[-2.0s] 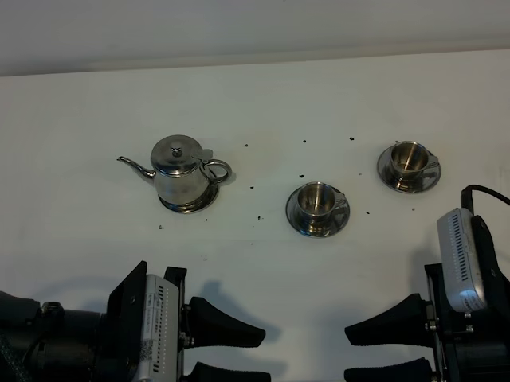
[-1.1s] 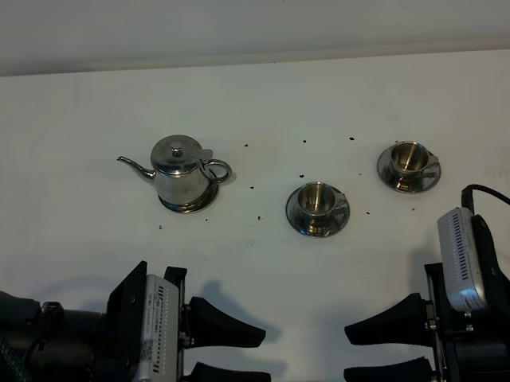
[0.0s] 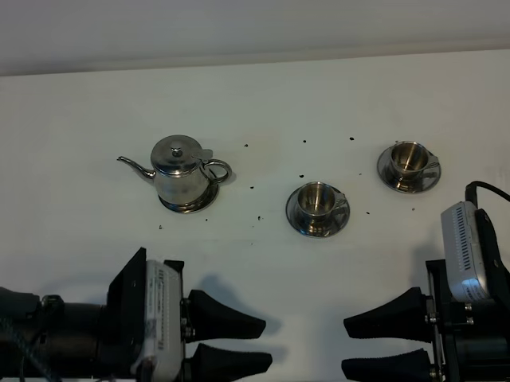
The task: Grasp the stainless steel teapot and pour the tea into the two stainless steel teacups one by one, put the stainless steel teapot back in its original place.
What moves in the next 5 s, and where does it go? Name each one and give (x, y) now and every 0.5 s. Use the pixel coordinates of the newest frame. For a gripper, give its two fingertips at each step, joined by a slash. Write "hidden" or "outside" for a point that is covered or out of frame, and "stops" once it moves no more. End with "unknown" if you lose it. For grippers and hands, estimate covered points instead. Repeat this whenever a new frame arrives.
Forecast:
left gripper: (265, 328)/(272, 360) (242, 304)/(253, 337) (222, 288)/(231, 321) (201, 271)/(210, 304) (180, 255)/(188, 288) (184, 240)/(192, 272) (187, 224)/(195, 256) (187, 221)/(195, 253) (189, 213)/(197, 244) (203, 203)/(212, 234) (233, 169)/(243, 197)

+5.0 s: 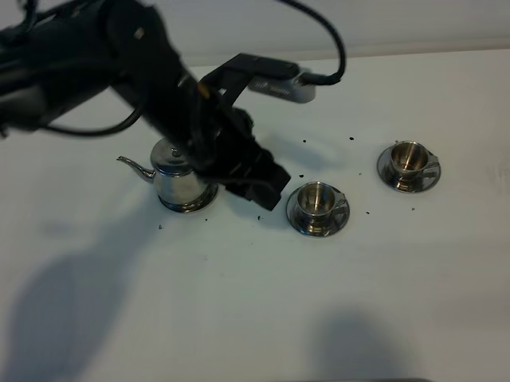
left gripper: (233, 169)/(243, 197) (283, 153)/(296, 178) (284, 152)/(297, 175) (258, 153)/(269, 174) (243, 161)/(256, 182) (232, 164)/(246, 184) (229, 170)/(244, 191) (231, 172)/(248, 194) (229, 178)/(247, 200) (225, 189)/(240, 211) (223, 193)/(237, 215)

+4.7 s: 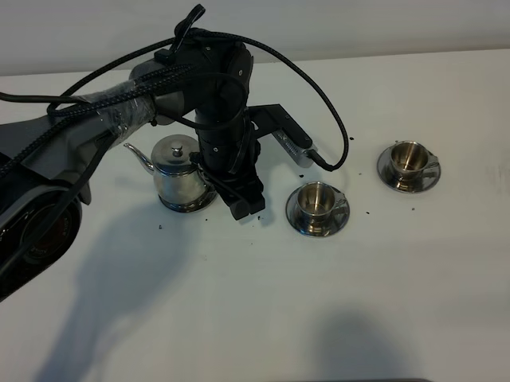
left gripper: (223, 195)/(237, 217) (223, 191)/(237, 213) (228, 190)/(244, 213) (224, 188)/(241, 211) (222, 190)/(240, 212) (219, 197)/(237, 221) (212, 205)/(227, 229) (208, 211)/(222, 235) (203, 217)/(216, 241) (199, 218)/(212, 242) (197, 216)/(209, 239)

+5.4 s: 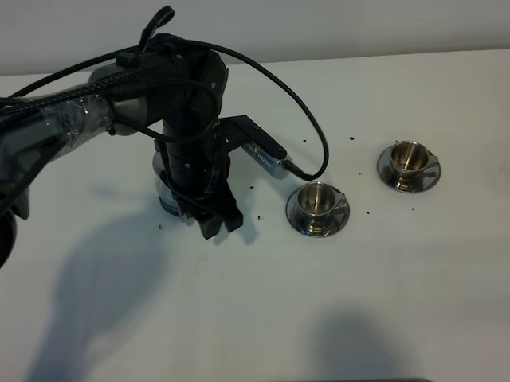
left gripper: (195, 215)/(206, 237) (175, 214)/(197, 231) (154, 214)/(187, 225) (148, 214)/(184, 223) (156, 214)/(192, 221) (151, 212)/(188, 218) (154, 211)/(190, 216) (160, 212)/(195, 215) (164, 213)/(197, 213) (168, 211)/(195, 213) (172, 209)/(190, 213)

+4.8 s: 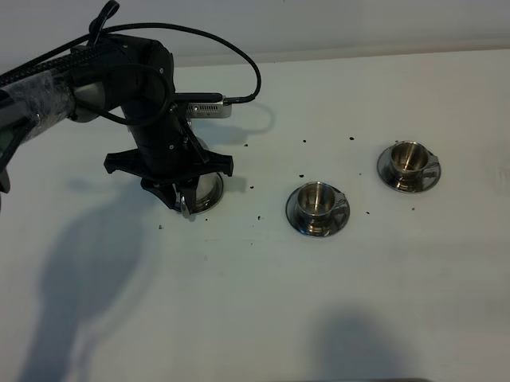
stainless steel teapot: (187, 168) (187, 168) (187, 167) (187, 167) (187, 166) (187, 165) (187, 165) (186, 165) (183, 162) (183, 150) (203, 130)
left gripper: (173, 208)/(190, 213) (171, 211)/(191, 213) (169, 210)/(192, 212) (168, 208)/(194, 211) (169, 209)/(192, 210) (173, 209)/(186, 211) (170, 207)/(184, 210) (167, 206)/(180, 209) (162, 200)/(175, 205) (159, 184)/(171, 189) (168, 160)/(178, 166)

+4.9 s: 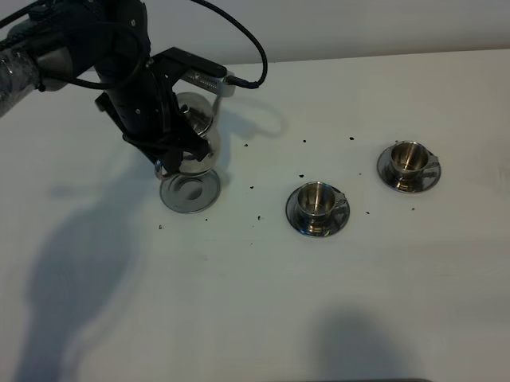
stainless steel teapot: (193, 133) (234, 120) (265, 99) (292, 102) (318, 105) (344, 108) (349, 116) (353, 125) (356, 127) (357, 121) (357, 117)
left gripper: (159, 167)/(171, 174) (198, 136)/(204, 143) (226, 115)/(231, 122) (253, 112)/(256, 120) (280, 110)/(281, 118) (307, 108)/(307, 115) (312, 114)/(312, 122) (316, 121)/(316, 129) (319, 122)/(319, 130) (321, 111)/(319, 119) (322, 105)/(320, 113)

